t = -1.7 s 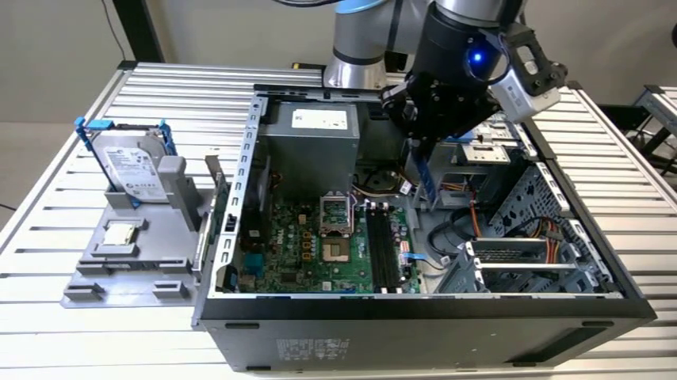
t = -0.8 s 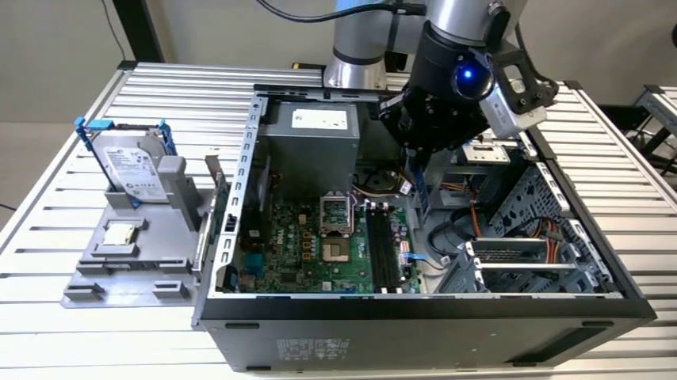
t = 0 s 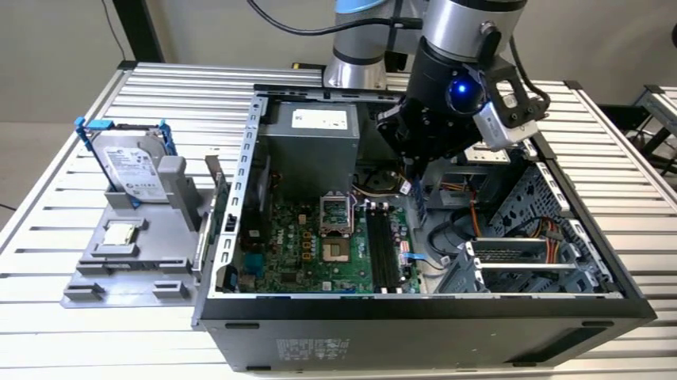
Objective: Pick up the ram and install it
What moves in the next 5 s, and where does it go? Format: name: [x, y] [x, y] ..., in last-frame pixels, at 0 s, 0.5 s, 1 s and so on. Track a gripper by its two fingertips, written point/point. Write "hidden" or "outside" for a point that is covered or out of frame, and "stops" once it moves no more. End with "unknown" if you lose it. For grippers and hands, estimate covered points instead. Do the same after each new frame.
blue RAM stick: [417, 194] [415, 199] [413, 204] [412, 209] [410, 213] [409, 217] [407, 221] [406, 225] [404, 230] [403, 234] [402, 238]
gripper: [413, 175]/[413, 175] [411, 179]/[411, 179] [410, 184]/[410, 184] [408, 188]/[408, 188] [407, 194]/[407, 194] [407, 202]/[407, 202] [405, 207]/[405, 207] [404, 208]/[404, 208] [402, 213]/[402, 213] [401, 218]/[401, 218] [399, 222]/[399, 222]

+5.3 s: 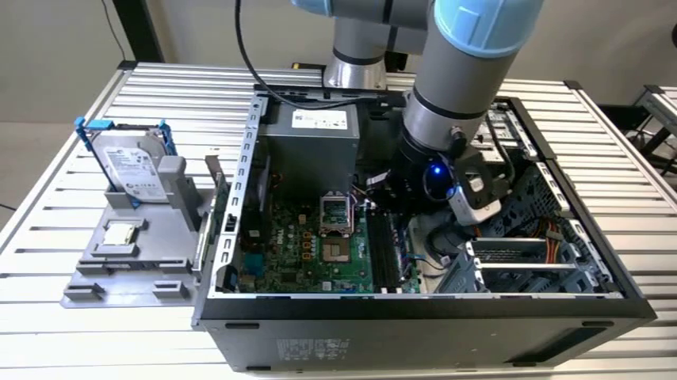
gripper: [398, 224]/[398, 224] [397, 227]/[397, 227] [395, 229]/[395, 229] [394, 230]/[394, 230] [394, 231]/[394, 231] [393, 232]/[393, 232] stops

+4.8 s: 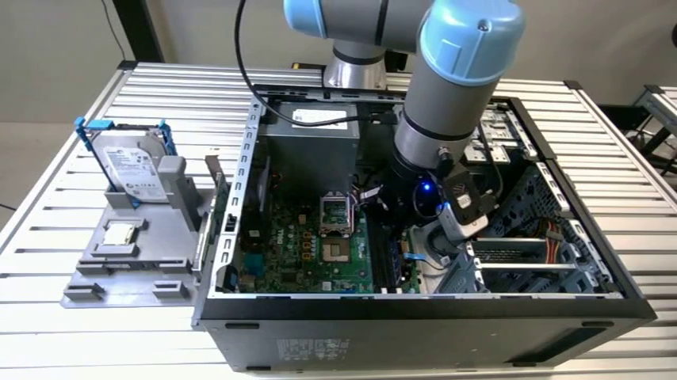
gripper: [391, 237]/[391, 237] [391, 237]/[391, 237] [417, 234]/[367, 232] [421, 231]/[366, 230] [426, 223]/[368, 221] [428, 217]/[369, 215] [397, 221]/[397, 221] stops

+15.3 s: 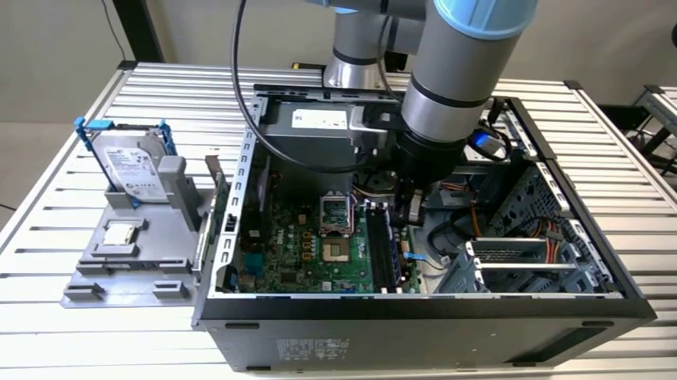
gripper: [396, 224]/[396, 224] [395, 224]/[395, 224] [395, 224]/[395, 224] [395, 224]/[395, 224] [395, 224]/[395, 224] [395, 224]/[395, 224] [394, 227]/[394, 227] [393, 230]/[393, 230] [392, 232]/[392, 232] [392, 234]/[392, 234] [391, 237]/[391, 237]

